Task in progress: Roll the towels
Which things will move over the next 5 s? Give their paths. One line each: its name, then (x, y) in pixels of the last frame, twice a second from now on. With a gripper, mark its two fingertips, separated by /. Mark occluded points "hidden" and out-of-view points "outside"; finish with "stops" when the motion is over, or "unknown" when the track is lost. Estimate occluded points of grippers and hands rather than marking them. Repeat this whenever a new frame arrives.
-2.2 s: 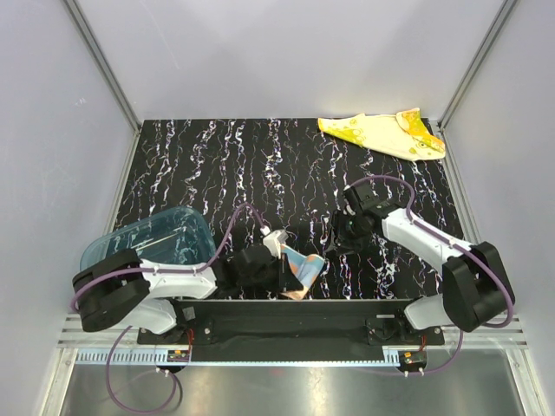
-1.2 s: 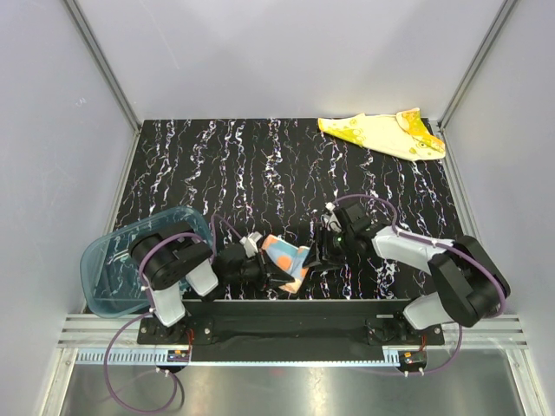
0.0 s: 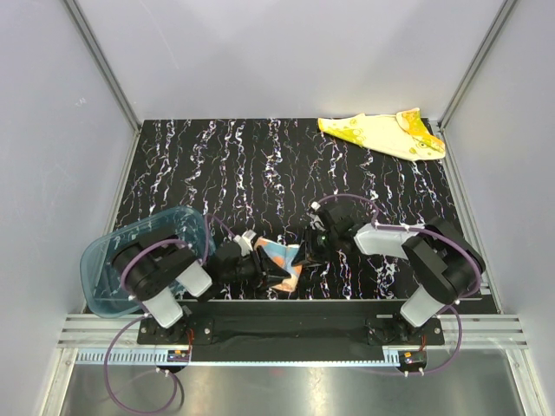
robot's left gripper: (286, 279)/(290, 274) (276, 269)/(290, 267) (297, 274)/(316, 281) (300, 281)/(305, 283) (290, 284)/(293, 285) (284, 282)/(286, 282) (285, 283)/(287, 282) (283, 281)/(285, 281) (283, 281)/(284, 280) (281, 281)/(283, 280) (266, 275)/(282, 274)
robot's right gripper: (294, 264)/(297, 265) (305, 264)/(309, 264) (308, 265)/(312, 266) (308, 266)/(312, 266) (304, 265)/(314, 266) (310, 258)/(321, 259) (311, 239)/(328, 242) (302, 263)/(316, 267) (289, 266)/(300, 269) (287, 266)/(290, 267) (293, 262)/(297, 263)

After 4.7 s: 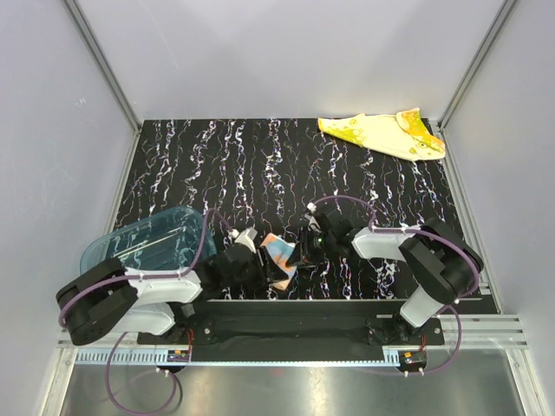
blue and orange towel: (277, 261) (283, 262) (284, 259) (283, 258) (283, 257) (291, 263) (300, 264) (304, 262) (306, 261) (305, 259) (299, 255)
robot's left gripper: (277, 279)/(287, 275) (274, 269)/(291, 274) (286, 276)/(302, 285) (286, 275)/(298, 281) (287, 276)/(294, 279) (293, 280)/(298, 283) (297, 279)/(301, 281) (296, 276)/(300, 277) (299, 277)/(302, 277) (297, 272)/(300, 271) (295, 269)/(297, 267)
robot's right gripper: (288, 265)/(292, 265) (296, 263)/(300, 264) (297, 265)/(301, 266) (297, 265)/(301, 265) (296, 264)/(303, 265) (304, 265)/(315, 267) (309, 260)/(324, 261) (318, 244)/(333, 244) (324, 218)/(342, 218) (317, 254)/(333, 259) (306, 256)/(319, 262)

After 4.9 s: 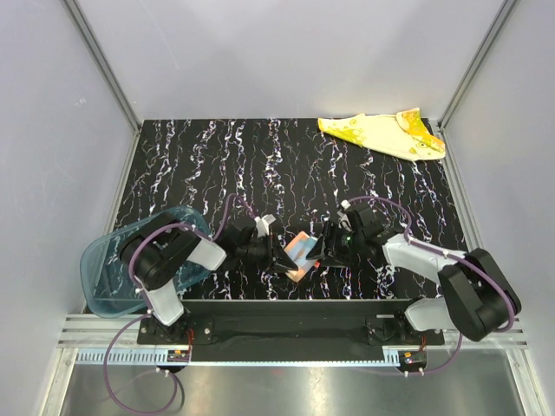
blue and orange towel: (300, 256) (295, 254) (290, 251) (286, 250) (283, 252) (282, 252) (282, 255) (288, 258) (285, 257) (281, 255) (279, 252)
robot's left gripper: (295, 269)/(297, 267) (293, 267)/(295, 265) (279, 264)/(287, 259) (268, 261)/(286, 262) (279, 270)/(296, 276) (284, 272)/(288, 274) (282, 275)/(286, 276) (280, 276)/(284, 276) (276, 279)/(280, 279) (272, 269)/(275, 268) (273, 266)/(275, 265)
robot's right gripper: (308, 257)/(321, 263) (304, 256)/(308, 258) (296, 248)/(301, 249) (290, 251)/(296, 251) (289, 257)/(295, 256) (289, 257)/(294, 257) (287, 258)/(300, 255) (292, 253)/(305, 251) (306, 236)/(320, 234) (306, 233)/(320, 232) (287, 248)/(298, 251)

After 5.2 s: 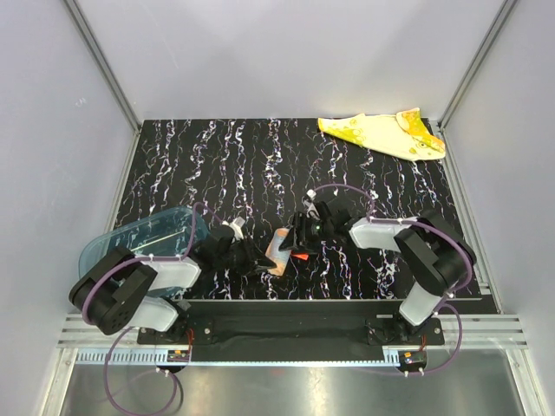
blue and orange towel: (278, 251) (273, 250) (270, 251) (270, 253) (272, 253) (268, 251) (235, 231) (199, 229) (174, 243) (195, 249) (204, 244)
translucent blue tub: (147, 261) (147, 261) (147, 261) (147, 261) (147, 261) (147, 261) (147, 261) (147, 261) (147, 261) (149, 260) (157, 256)
robot's left gripper: (272, 267)/(275, 265) (262, 269)/(273, 262) (242, 252)/(260, 248) (250, 252)/(267, 249) (268, 249)/(270, 248) (266, 251)/(267, 250) (245, 232)/(246, 232) (163, 232)/(164, 232) (158, 236)/(159, 236) (189, 241)/(190, 240) (196, 239)/(200, 237)
robot's right gripper: (280, 249)/(291, 252) (275, 249)/(281, 250) (273, 250)/(278, 250) (273, 252)/(277, 252) (275, 252)/(280, 253) (283, 256)/(303, 256) (301, 238)/(324, 238) (300, 242)/(323, 243) (301, 246)/(324, 247) (306, 253)/(330, 253) (308, 254)/(332, 254)

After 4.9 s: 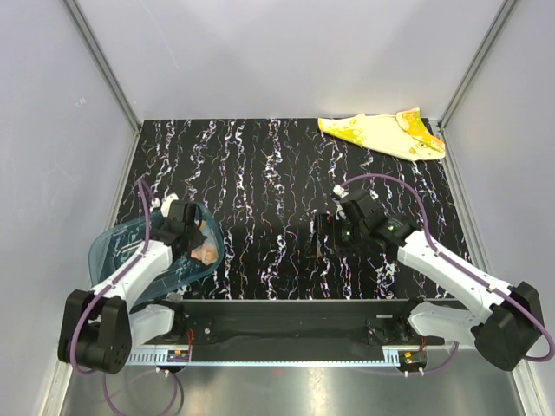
blue and orange towel: (203, 245) (206, 240) (211, 223) (195, 204) (183, 197) stops
translucent blue tub: (156, 257) (160, 254) (170, 246) (182, 232) (178, 222) stops
robot's left gripper: (197, 240)/(198, 239) (191, 242)/(204, 232) (205, 225)/(208, 222) (183, 207)/(184, 202) (174, 205)/(177, 190) (182, 208)/(187, 184) (166, 200)/(177, 174) (192, 208)/(221, 200) (195, 226)/(223, 219) stops
robot's right gripper: (308, 254)/(332, 254) (307, 255)/(331, 255) (303, 253)/(328, 253) (299, 251)/(324, 251) (295, 246)/(320, 245) (296, 244)/(321, 243) (304, 227)/(331, 226) (352, 156)/(376, 165) (412, 158)/(429, 173) (406, 148)/(417, 160) (400, 153)/(400, 153)

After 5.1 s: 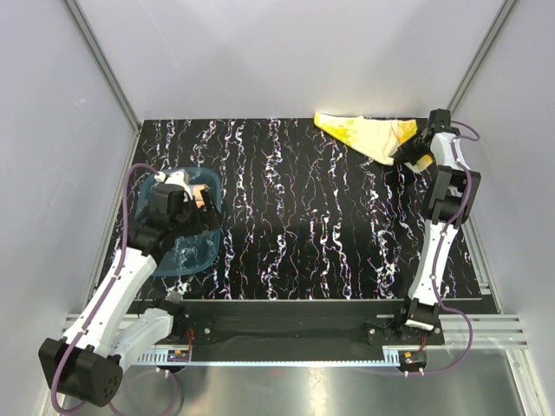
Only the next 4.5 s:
yellow patterned towel: (379, 140) (347, 186) (340, 196) (340, 196) (339, 199) (337, 202) (302, 159) (285, 217) (299, 247) (311, 251)
robot's left gripper: (193, 225)/(221, 218) (191, 224)/(220, 217) (190, 222)/(220, 216) (190, 222)/(220, 216) (190, 222)/(219, 216) (189, 223)/(219, 216) (188, 223)/(218, 216) (189, 223)/(218, 217) (213, 234)/(243, 233) (245, 287)/(270, 290)
robot's right gripper: (391, 158)/(391, 158) (384, 164)/(404, 179) (358, 220)/(374, 229) (329, 250)/(347, 254) (320, 240)/(335, 241) (326, 243)/(326, 243) (308, 113)/(308, 113) (349, 218)/(349, 218) (365, 221)/(365, 221) (370, 228)/(370, 228)

